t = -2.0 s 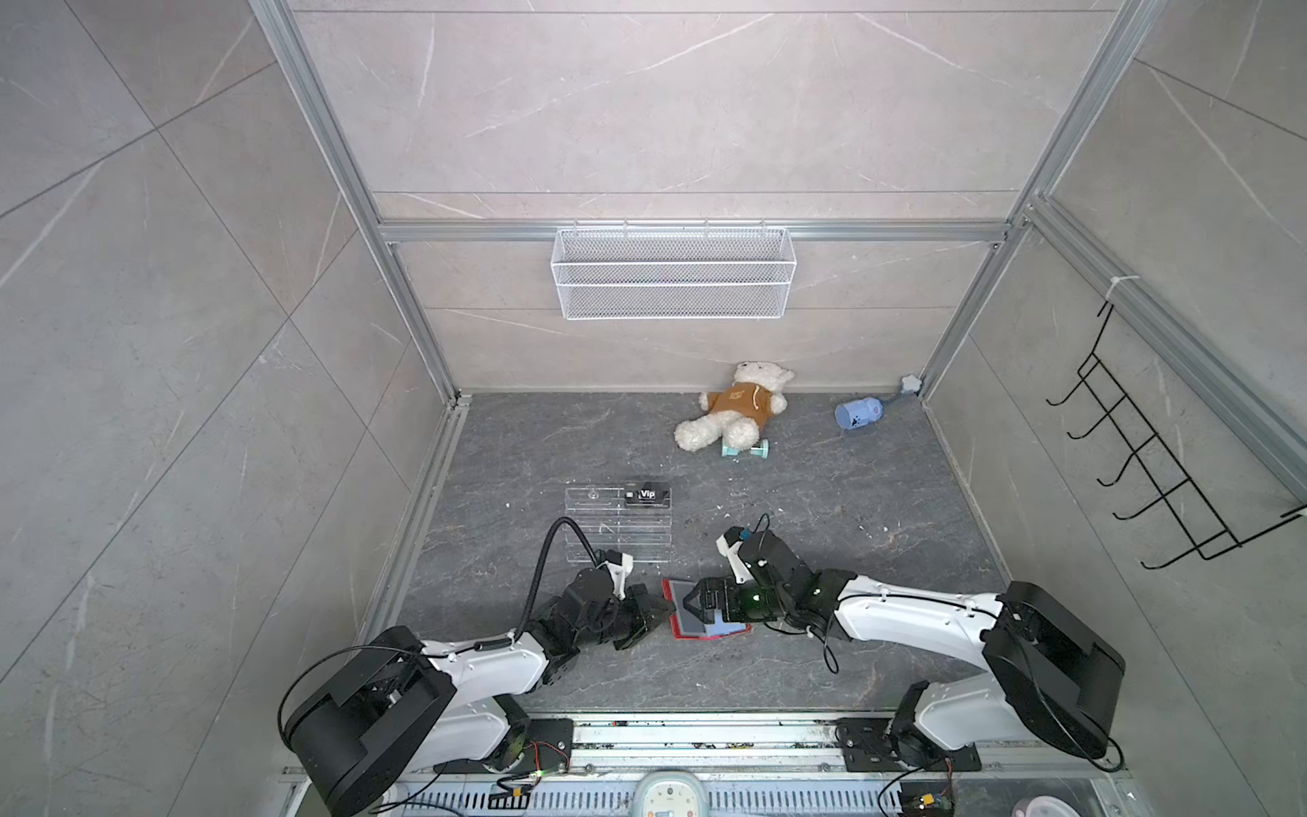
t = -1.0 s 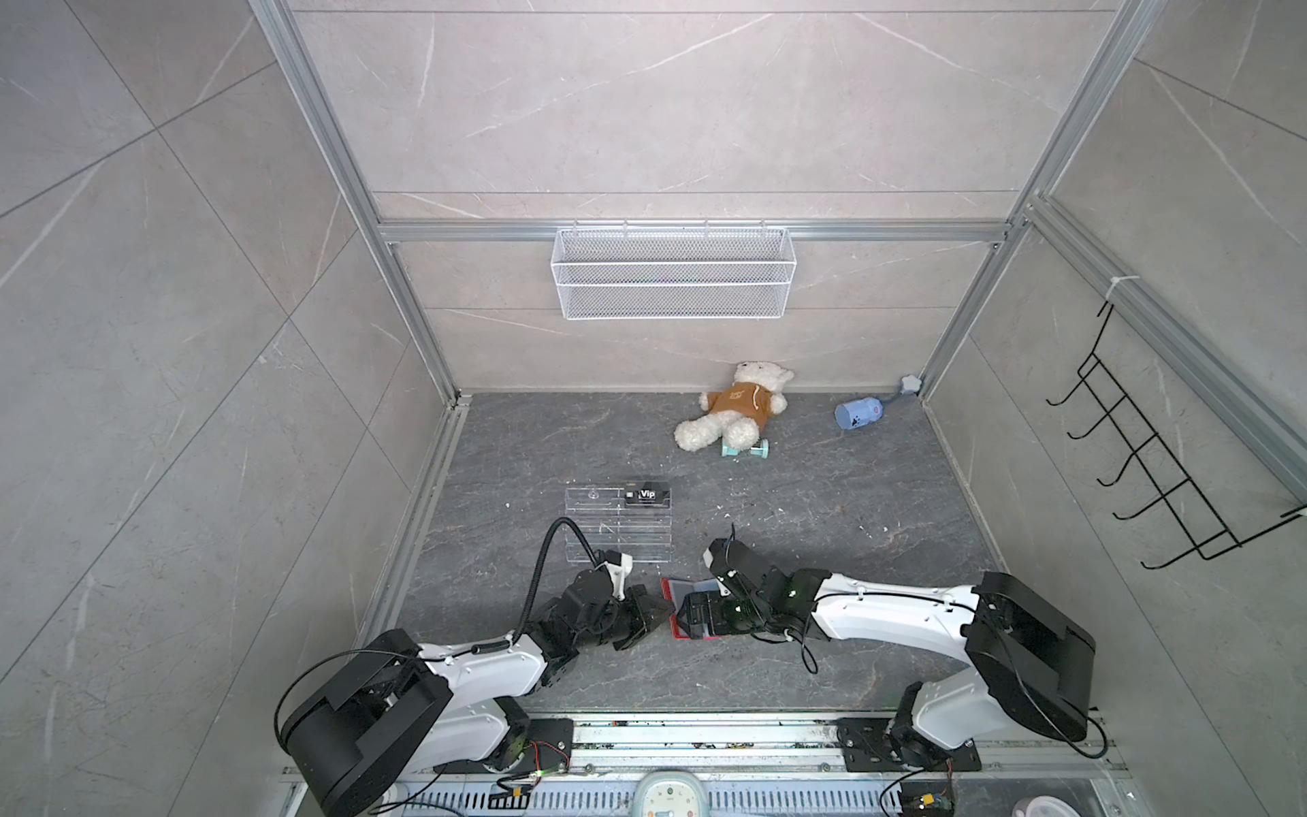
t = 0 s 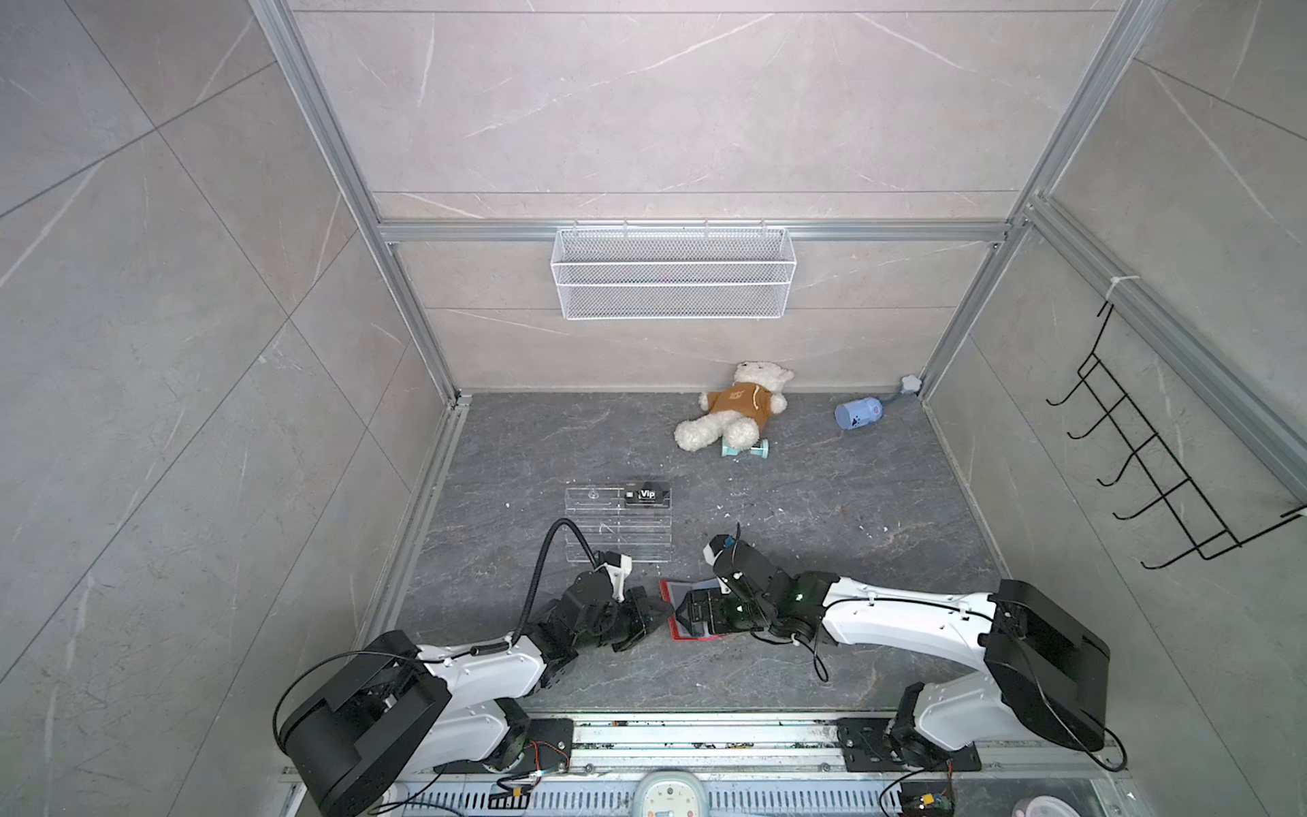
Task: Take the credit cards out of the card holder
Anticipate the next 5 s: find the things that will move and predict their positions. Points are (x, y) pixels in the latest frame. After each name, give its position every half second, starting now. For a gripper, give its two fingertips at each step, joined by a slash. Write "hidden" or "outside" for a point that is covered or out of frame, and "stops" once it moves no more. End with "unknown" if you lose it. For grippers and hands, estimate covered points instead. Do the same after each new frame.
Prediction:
robot's left gripper: (671, 610)/(672, 609) (671, 611)/(672, 610) (671, 611)/(672, 611) (671, 612)/(672, 612) (670, 615)/(671, 615) (668, 620)/(669, 620) (667, 624)/(668, 623) (664, 625)/(670, 623) (648, 615)/(670, 609) (652, 598)/(680, 590) (678, 604)/(696, 592)
robot's right gripper: (678, 616)/(719, 611) (677, 624)/(719, 619) (682, 623)/(722, 618) (686, 621)/(726, 617) (689, 616)/(730, 612) (696, 615)/(736, 612) (704, 613)/(744, 611) (714, 612)/(754, 611) (721, 596)/(770, 594) (740, 578)/(782, 580) (746, 584)/(759, 587)

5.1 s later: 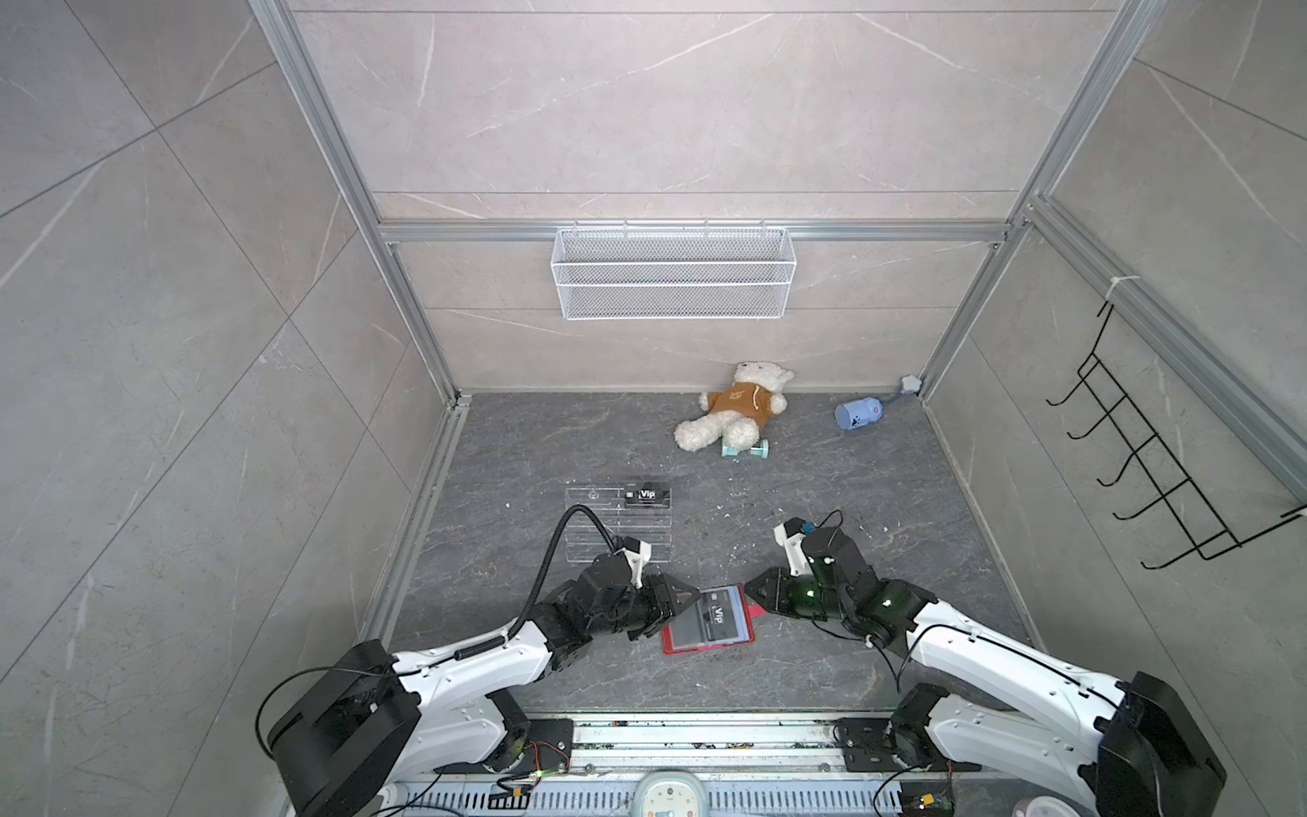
black credit card: (717, 615) (717, 615) (715, 615) (714, 615) (711, 615) (708, 615) (704, 615) (690, 613) (687, 590) (666, 554) (669, 529)
robot's left gripper: (684, 607)/(699, 595) (696, 617)/(710, 605) (697, 624)/(709, 612) (693, 626)/(702, 617) (695, 623)/(703, 615) (704, 619)/(706, 615) (705, 616)/(706, 616) (691, 613)/(692, 612) (678, 592)/(678, 591) (660, 554)/(660, 553) (658, 522)/(658, 522)
robot's right gripper: (745, 589)/(753, 591) (735, 603)/(736, 603) (733, 612)/(734, 613) (729, 612)/(730, 613) (728, 613)/(730, 613) (728, 613)/(730, 613) (728, 613)/(730, 614) (729, 613)/(730, 614) (721, 602)/(736, 608) (714, 549)/(735, 562) (717, 522)/(726, 537)

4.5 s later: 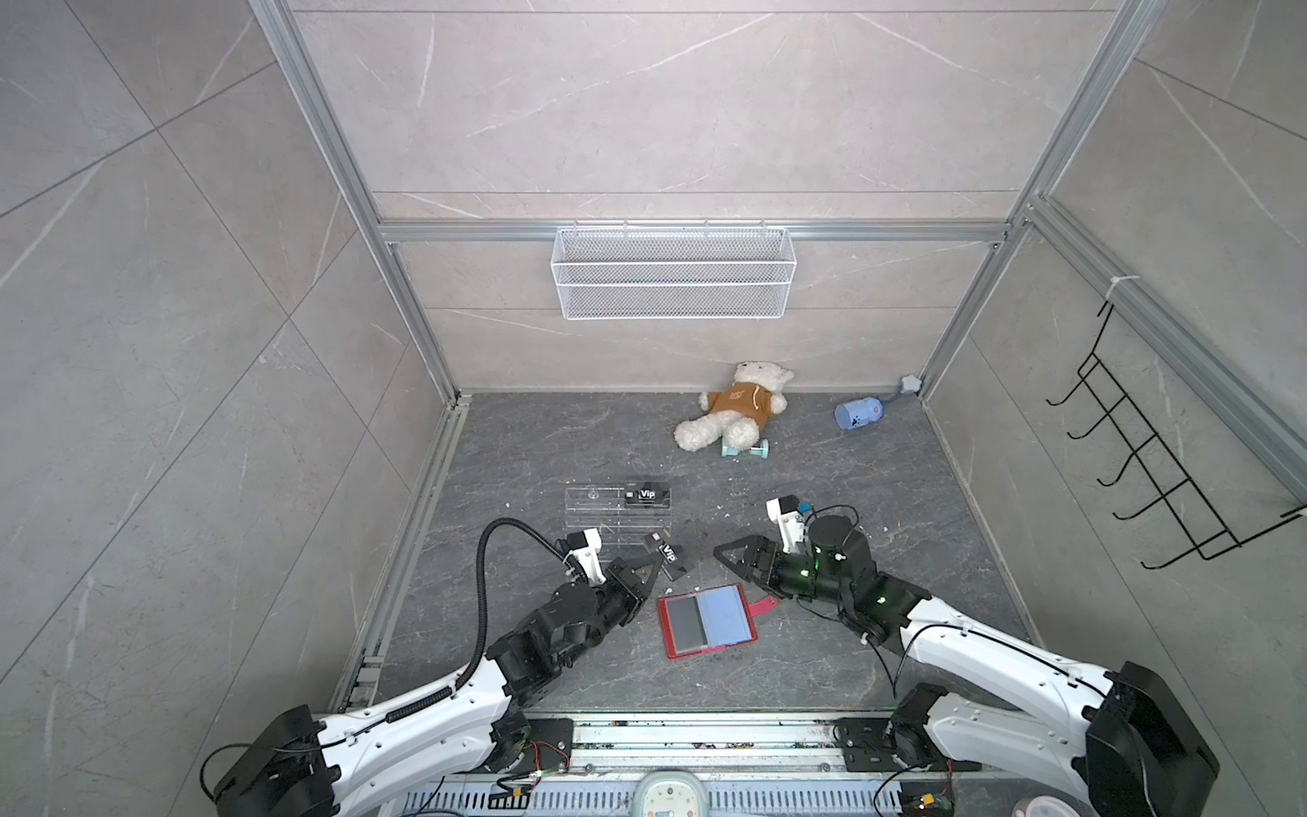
black credit card: (666, 556) (669, 531) (672, 507) (674, 490) (674, 488) (674, 487) (673, 486) (681, 489) (695, 503) (708, 527) (722, 545)
robot's left gripper: (660, 557)/(660, 556) (658, 524)/(658, 523) (662, 506)/(662, 505) (673, 498)/(673, 497) (673, 498)/(673, 497) (672, 497)/(673, 497) (667, 504)/(676, 492) (641, 515)/(666, 498) (627, 519)/(666, 514) (636, 522)/(677, 532) (677, 528)/(707, 563)
robot's right gripper: (714, 552)/(736, 565) (716, 523)/(727, 538) (718, 513)/(717, 528) (709, 510)/(708, 521) (693, 499)/(691, 506) (687, 498)/(686, 500) (684, 499)/(684, 499) (698, 498)/(698, 499) (708, 512)/(708, 512) (723, 537)/(724, 537) (740, 553)/(740, 552)

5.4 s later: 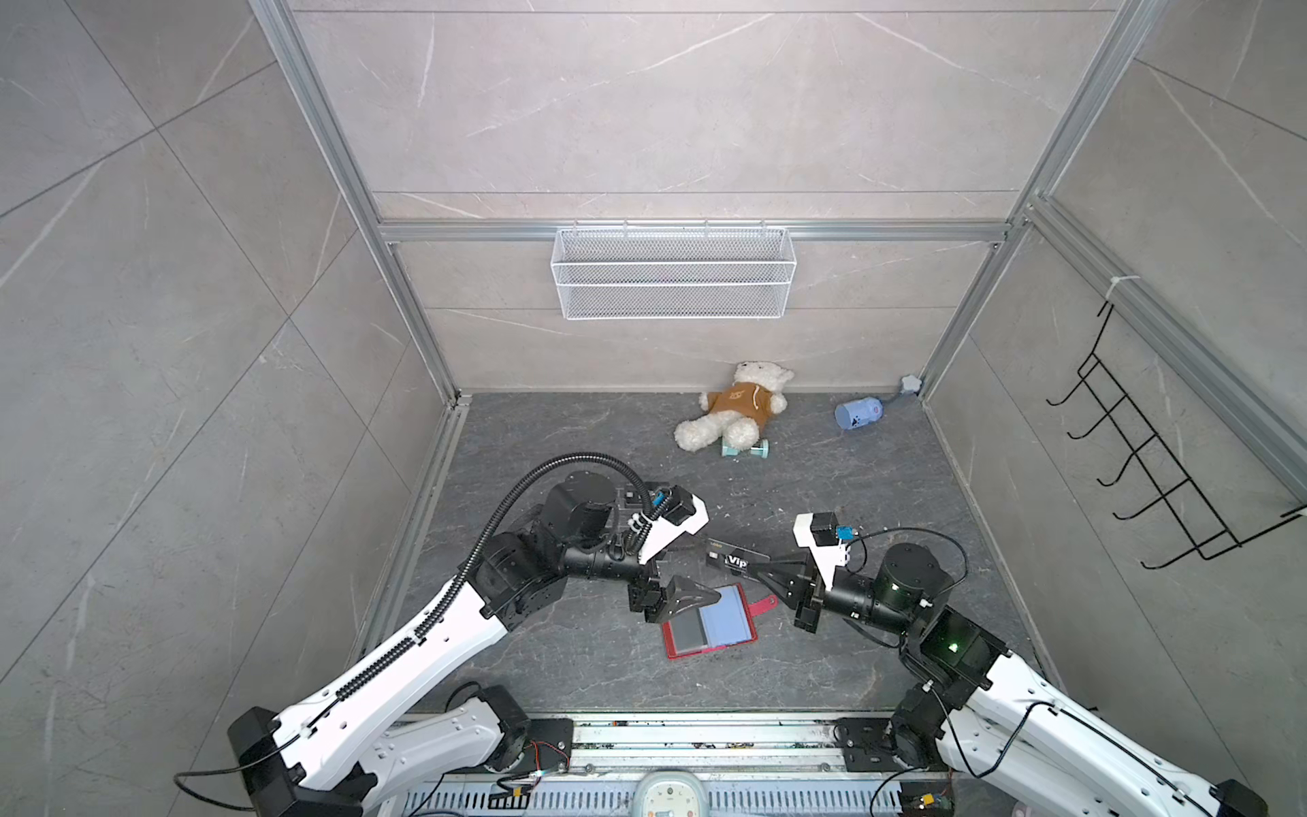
robot's left gripper: (705, 546)/(717, 597) (713, 555)/(719, 597) (723, 551)/(726, 587) (716, 542)/(720, 577) (726, 553)/(728, 581) (732, 563)/(731, 578) (733, 564)/(732, 579) (733, 569)/(732, 576) (731, 572)/(731, 574) (723, 568)/(723, 569) (719, 568)/(719, 569)
robot's right gripper: (747, 567)/(748, 566) (747, 576)/(748, 574) (748, 577)/(748, 575) (747, 583)/(747, 580) (745, 584)/(745, 582) (744, 585)/(744, 583) (743, 586)/(743, 584) (743, 586)/(743, 584) (742, 590)/(745, 575) (745, 593)/(766, 547) (751, 586)/(776, 544)

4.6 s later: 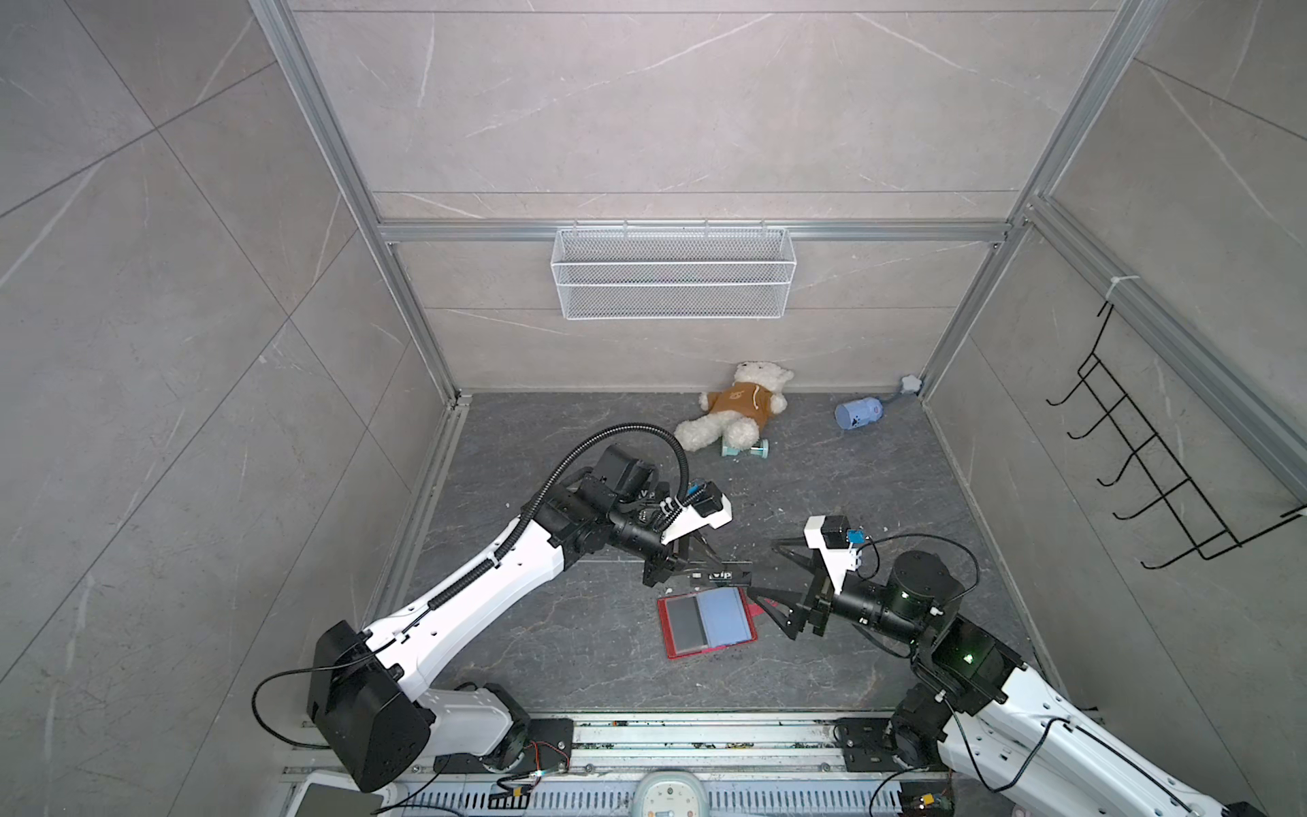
black credit card: (719, 578) (717, 578) (711, 577) (698, 573) (680, 556) (660, 527) (646, 502) (640, 489) stops
robot's left gripper: (721, 567)/(721, 569) (719, 568)/(719, 569) (715, 569)/(715, 571) (702, 566)/(702, 567) (679, 550)/(679, 552) (663, 520)/(663, 521) (647, 498)/(647, 499) (647, 481)/(647, 482) stops
robot's right gripper: (748, 590)/(770, 545) (751, 586)/(776, 544) (752, 585)/(778, 544) (751, 588)/(777, 548) (750, 589)/(776, 549) (745, 590)/(771, 551) (734, 589)/(760, 552) (723, 586)/(748, 551) stops

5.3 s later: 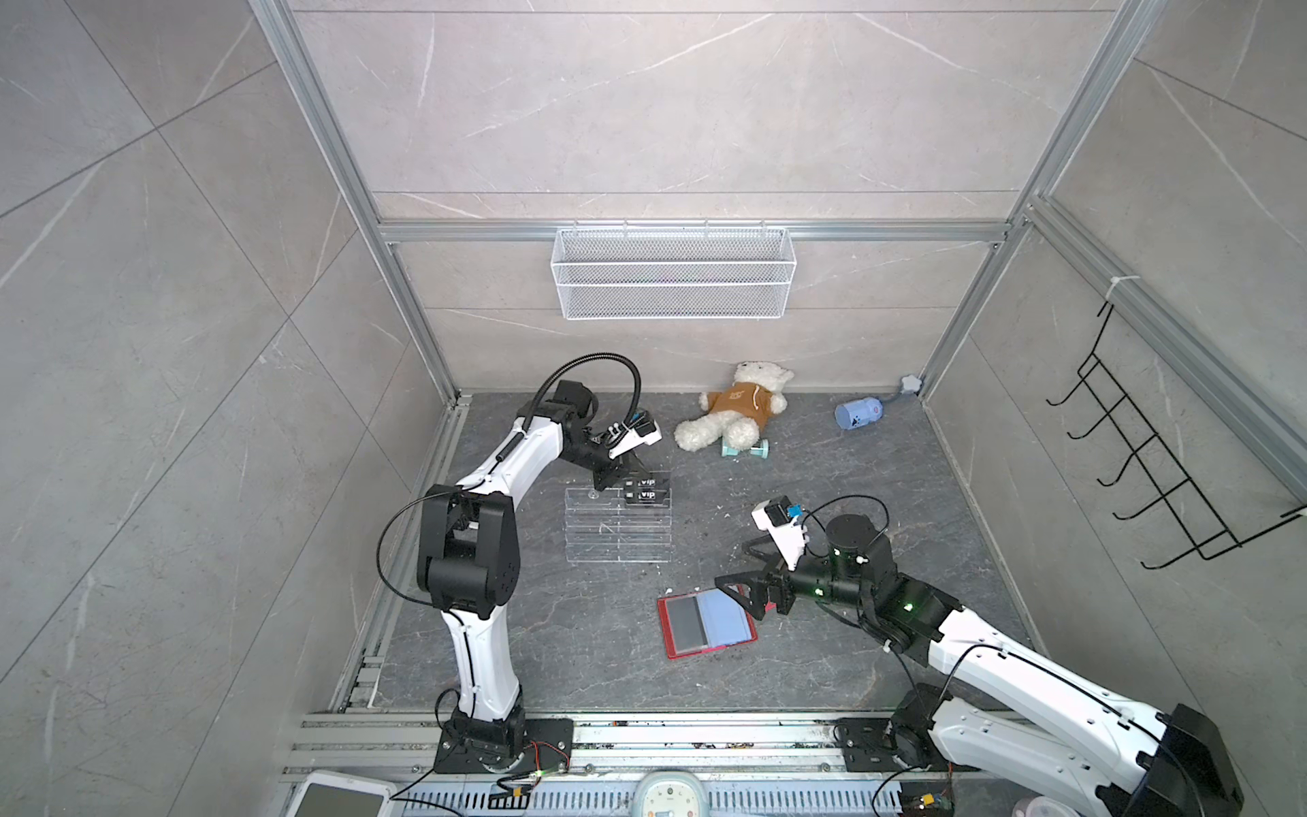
robot's left gripper: (648, 476)/(648, 477) (647, 479)/(647, 480) (647, 479)/(647, 480) (648, 481)/(648, 481) (649, 483)/(649, 484) (648, 480)/(650, 489) (643, 447)/(650, 463) (638, 450)/(647, 469) (631, 455)/(643, 478) (632, 488)/(645, 512) (659, 530)/(671, 557)
robot's right gripper: (716, 581)/(741, 548) (713, 581)/(738, 547) (712, 582)/(737, 548) (712, 583)/(736, 549) (712, 583)/(736, 549) (712, 582)/(736, 549) (711, 580)/(734, 547) (715, 577)/(737, 544) (728, 583)/(748, 546) (734, 582)/(756, 548) (743, 581)/(770, 551)

